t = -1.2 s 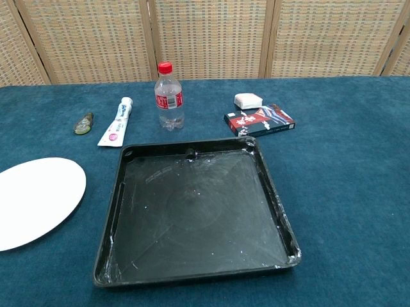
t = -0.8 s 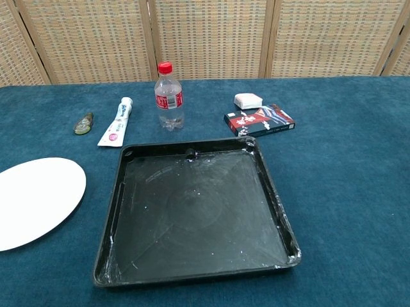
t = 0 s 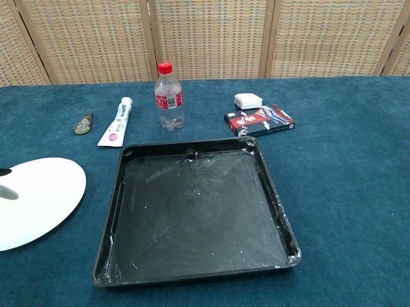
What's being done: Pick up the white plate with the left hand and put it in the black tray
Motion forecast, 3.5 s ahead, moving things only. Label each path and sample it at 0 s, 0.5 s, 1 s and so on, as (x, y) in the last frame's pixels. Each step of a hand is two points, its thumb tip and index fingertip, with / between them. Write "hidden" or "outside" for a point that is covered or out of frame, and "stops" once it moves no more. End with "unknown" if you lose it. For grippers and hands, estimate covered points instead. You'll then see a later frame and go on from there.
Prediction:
white plate: (24, 204) (24, 204) (26, 201) (24, 184) (21, 159) (87, 130) (172, 154) (206, 189)
left robot hand: (0, 240)/(17, 197) (0, 239)/(17, 204) (0, 233)/(14, 214) outside outside (81, 102)/(86, 90) (134, 144)/(142, 137) (164, 199)/(200, 158)

